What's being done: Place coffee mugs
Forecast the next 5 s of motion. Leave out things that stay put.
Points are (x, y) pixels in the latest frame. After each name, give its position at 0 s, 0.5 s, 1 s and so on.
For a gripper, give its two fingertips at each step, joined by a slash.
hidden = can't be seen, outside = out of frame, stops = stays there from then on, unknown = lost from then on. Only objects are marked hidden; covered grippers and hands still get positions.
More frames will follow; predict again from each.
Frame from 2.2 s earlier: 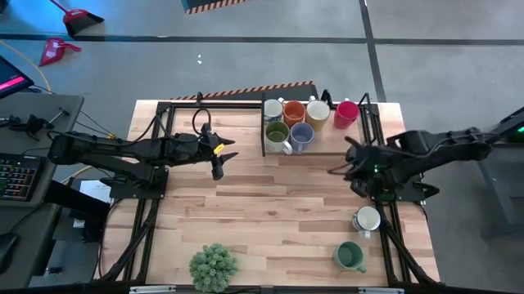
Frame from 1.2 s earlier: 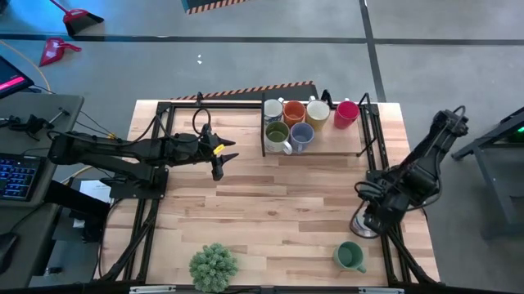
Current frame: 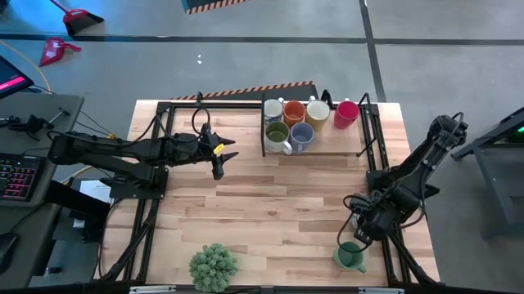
white mug with blue stripes: (366, 221) hidden hidden hidden hidden hidden (327, 142) stops
robot's right gripper: (359, 225)/(361, 222) (358, 227)/(360, 224) (352, 224)/(354, 221) (346, 216)/(346, 216) (335, 194)/(335, 193) (327, 156)/(327, 156) (321, 147)/(321, 147) stops

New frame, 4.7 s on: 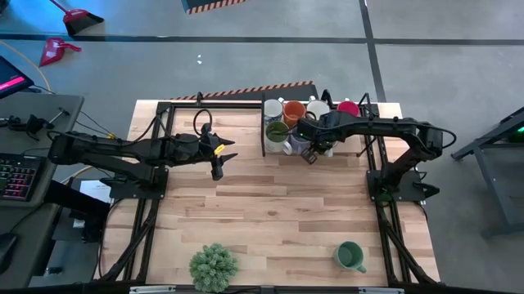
robot's right gripper: (319, 146)/(319, 146) (318, 146)/(318, 146) (318, 145)/(318, 145) (318, 144)/(321, 141) (320, 145)/(324, 142) (320, 143)/(324, 139) (319, 143)/(325, 138) (319, 137)/(325, 131) (316, 139)/(322, 134) (303, 139)/(309, 134) (318, 166)/(321, 158)

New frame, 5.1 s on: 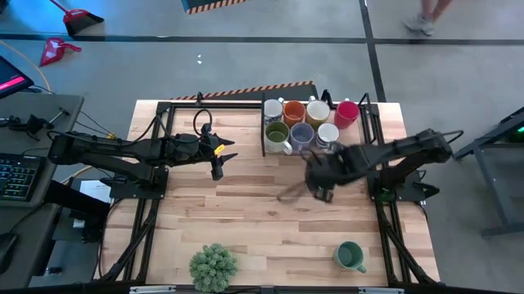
teal green mug: (350, 256) (350, 256) (350, 256) (349, 256) (349, 255) (349, 255) (342, 247) (336, 230) (332, 211) hidden hidden
robot's right gripper: (319, 175)/(322, 166) (339, 212)/(342, 203) (351, 242)/(352, 232) (347, 243)/(348, 234) (341, 249)/(342, 240) (338, 244)/(339, 236) (332, 238)/(333, 229) (325, 216)/(326, 216) (336, 191)/(336, 191) (354, 169)/(354, 169) (353, 153)/(353, 153)

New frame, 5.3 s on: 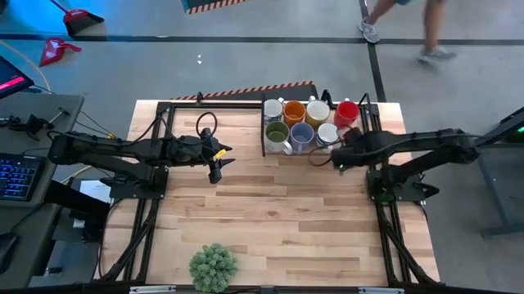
robot's right gripper: (357, 150)/(357, 149) (367, 141)/(367, 141) (365, 135)/(365, 135) (363, 142)/(363, 142) (361, 138)/(361, 138) (360, 135)/(360, 135) (360, 134)/(360, 134) (358, 135)/(361, 135) (360, 133)/(363, 133) (358, 134)/(361, 133) (358, 131)/(365, 130)

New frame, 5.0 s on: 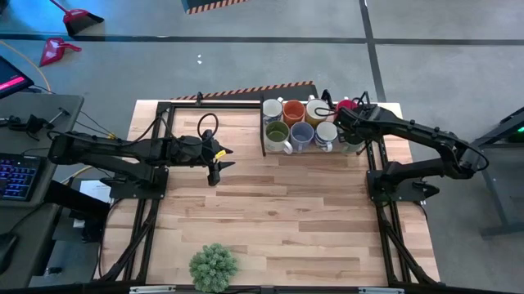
robot's right gripper: (358, 131)/(365, 130) (359, 128)/(365, 126) (355, 126)/(362, 125) (353, 122)/(359, 120) (331, 147)/(335, 142) (343, 151)/(348, 146) (349, 141)/(355, 138) (354, 138)/(360, 136) (352, 133)/(353, 132) stops

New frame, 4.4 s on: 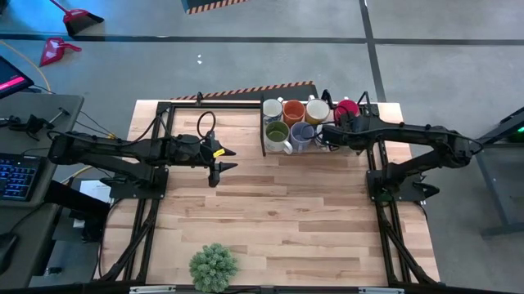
robot's left gripper: (236, 155)/(238, 164) (236, 155)/(238, 164) (236, 155)/(238, 164) (236, 155)/(238, 164) (236, 155)/(238, 164) (236, 155)/(238, 164) (236, 155)/(238, 164) (236, 155)/(238, 164) (236, 155)/(238, 164) (236, 155)/(238, 164) (221, 159)/(221, 169)
robot's right gripper: (351, 133)/(351, 133) (349, 134)/(349, 134) (348, 135)/(348, 135) (344, 135)/(344, 135) (350, 133)/(350, 133) (346, 131)/(346, 131) (346, 131)/(346, 131) (345, 129)/(345, 129) (343, 121)/(343, 121) (317, 152)/(317, 152) (325, 176)/(325, 176)

